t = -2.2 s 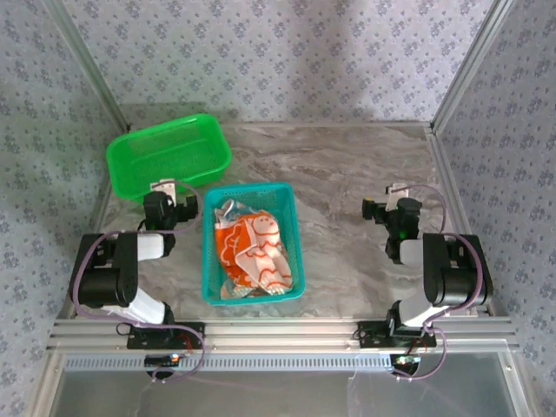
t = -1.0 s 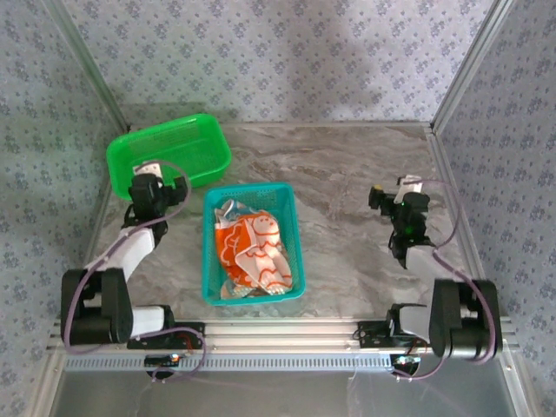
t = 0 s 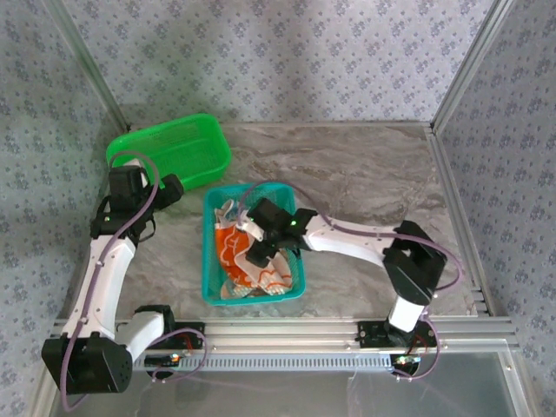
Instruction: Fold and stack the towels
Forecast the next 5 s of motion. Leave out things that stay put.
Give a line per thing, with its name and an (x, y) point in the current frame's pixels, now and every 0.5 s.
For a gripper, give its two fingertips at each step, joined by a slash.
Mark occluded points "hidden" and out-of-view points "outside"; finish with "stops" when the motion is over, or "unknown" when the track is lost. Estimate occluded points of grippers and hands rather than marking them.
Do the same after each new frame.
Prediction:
teal plastic basket: (253, 243) (255, 243) (315, 201) (359, 180) (382, 170) (383, 169) (385, 165) (388, 155) stops
orange and white towel: (253, 251) (256, 245) (318, 204) (362, 183) (384, 175) (386, 175) (386, 170) (386, 160) (386, 159) (368, 155) (337, 148)
teal and peach patterned towel: (250, 252) (253, 248) (312, 206) (355, 184) (378, 174) (381, 173) (382, 169) (387, 158) stops
robot's left gripper: (143, 199)/(173, 183) (144, 202)/(173, 187) (145, 201)/(174, 186) (147, 196)/(176, 181) (152, 194)/(182, 180) (151, 193)/(181, 179) (151, 193)/(182, 179) (148, 195)/(179, 181) (148, 195)/(179, 181) (149, 194)/(180, 180) (152, 185)/(182, 171)
robot's right gripper: (254, 254)/(268, 229) (258, 244)/(266, 233) (327, 199)/(341, 197) (391, 174)/(404, 182) (403, 155)/(416, 168) (369, 160)/(390, 166) (349, 189)/(360, 191) (356, 148)/(370, 153) (361, 145)/(375, 149) (359, 168)/(359, 168) (384, 119)/(384, 119)

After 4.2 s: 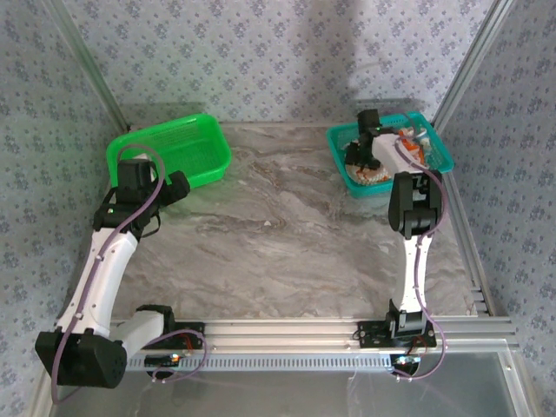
orange and white towel: (387, 159) (356, 152) (325, 146) (289, 158) (290, 210) stops
robot's left gripper: (148, 195)/(179, 181) (149, 192)/(180, 177) (153, 181)/(183, 167) (148, 176)/(180, 163) (156, 193)/(187, 181) (180, 206)/(210, 196) (182, 206)/(212, 196) (182, 208)/(212, 198) (185, 212)/(215, 202) (225, 225)/(249, 220) (226, 229)/(252, 223)
robot's right gripper: (352, 161)/(366, 164) (366, 156)/(366, 156) (371, 99)/(371, 99) (299, 108)/(299, 108) (276, 164)/(277, 164) (303, 154)/(317, 153) (275, 221)/(285, 215) (276, 232)/(286, 226) (284, 224)/(284, 224) (307, 200)/(308, 199) (282, 222)/(291, 217)

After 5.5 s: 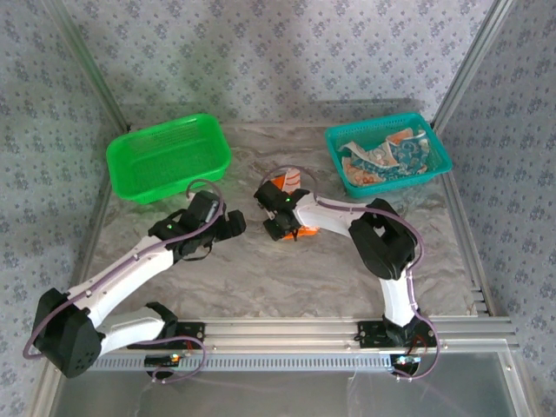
orange and white towel: (290, 206) (291, 205) (286, 204) (286, 205) (287, 205) (287, 204) (288, 203) (288, 205) (288, 203) (288, 200) (277, 215)
robot's left gripper: (211, 230)/(238, 221) (211, 230)/(238, 221) (225, 229)/(246, 223) (247, 231)/(261, 230) (271, 227)/(280, 227) (274, 226)/(283, 226) (269, 221)/(280, 221) (270, 226)/(282, 227) (273, 231)/(286, 233) (278, 236)/(278, 236) (246, 247)/(246, 247)
robot's right gripper: (276, 231)/(285, 225) (284, 227)/(285, 226) (285, 204)/(286, 204) (279, 213)/(279, 213) (282, 207)/(282, 207) (281, 206)/(282, 206) (279, 205)/(282, 205) (281, 200)/(288, 201) (288, 198)/(295, 199) (295, 191)/(303, 192) (278, 205)/(285, 205)

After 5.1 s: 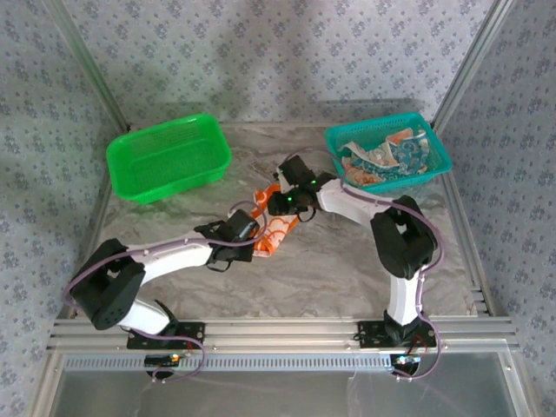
orange and white towel: (275, 219) (271, 224) (270, 225) (281, 223) (280, 226) (279, 229) (280, 223) (280, 218) (279, 205) (272, 168) (267, 156)
robot's left gripper: (244, 249)/(244, 249) (242, 251)/(242, 251) (242, 250)/(242, 250) (238, 247)/(238, 247) (238, 250)/(238, 250) (239, 250)/(239, 250) (238, 251)/(238, 251) (237, 248)/(237, 248) (229, 201)/(229, 201) (230, 131)/(230, 131) (224, 82)/(224, 82)
robot's right gripper: (271, 210)/(279, 209) (250, 226)/(261, 222) (260, 231)/(260, 231) (298, 221)/(298, 221) (289, 222)/(298, 220) (258, 220)/(267, 216) (261, 231)/(266, 228) (269, 216)/(269, 216) (299, 164)/(299, 164) (307, 116)/(307, 116) (309, 73)/(310, 73)

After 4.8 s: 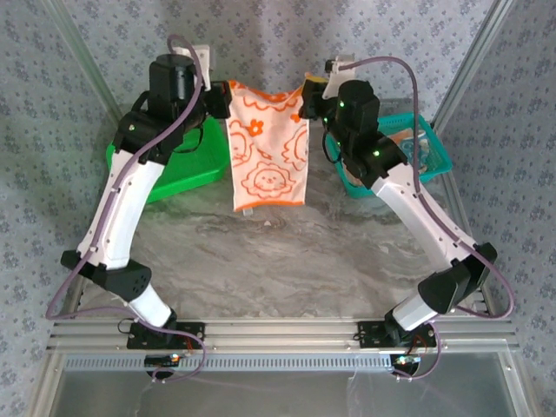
orange and white towel: (268, 146) (264, 170) (259, 195) (278, 201) (283, 195) (282, 208) (283, 211) (283, 213) (283, 216) stops
robot's left gripper: (225, 89)/(225, 89) (227, 97)/(227, 97) (214, 131)/(214, 131) (237, 138)/(237, 138) (253, 136)/(253, 136) (248, 176)/(248, 176) (249, 196)/(249, 196) (248, 206)/(248, 206) (247, 218)/(247, 218) (248, 224)/(248, 224) (249, 233)/(249, 233)
robot's right gripper: (309, 80)/(309, 80) (299, 88)/(299, 88) (305, 121)/(305, 121) (328, 122)/(328, 122) (321, 134)/(321, 134) (315, 166)/(315, 166) (315, 187)/(316, 187) (316, 198)/(316, 198) (316, 210)/(316, 210) (317, 216)/(317, 216) (316, 223)/(316, 223)

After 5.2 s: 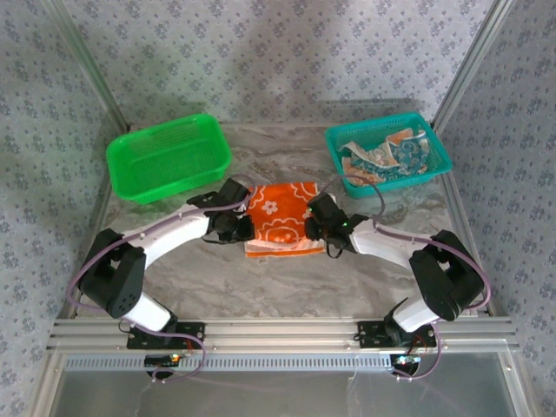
orange and white towel: (283, 220) (283, 220) (283, 220) (283, 220) (283, 220) (283, 221) (281, 224) (280, 227) stops
robot's left gripper: (247, 237)/(251, 236) (244, 244)/(252, 243) (245, 249)/(251, 248) (245, 251)/(248, 250) (246, 250)/(246, 250) (244, 244)/(244, 244) (242, 244)/(242, 244) (241, 239)/(241, 239) (240, 257)/(240, 257) (242, 263)/(242, 263) (243, 228)/(243, 228)
robot's right gripper: (310, 226)/(319, 226) (315, 231)/(328, 232) (320, 237)/(330, 238) (322, 241)/(327, 242) (324, 241)/(325, 241) (323, 239)/(323, 239) (324, 237)/(324, 237) (325, 234)/(325, 234) (323, 246)/(323, 246) (321, 251)/(321, 251) (319, 225)/(320, 225)

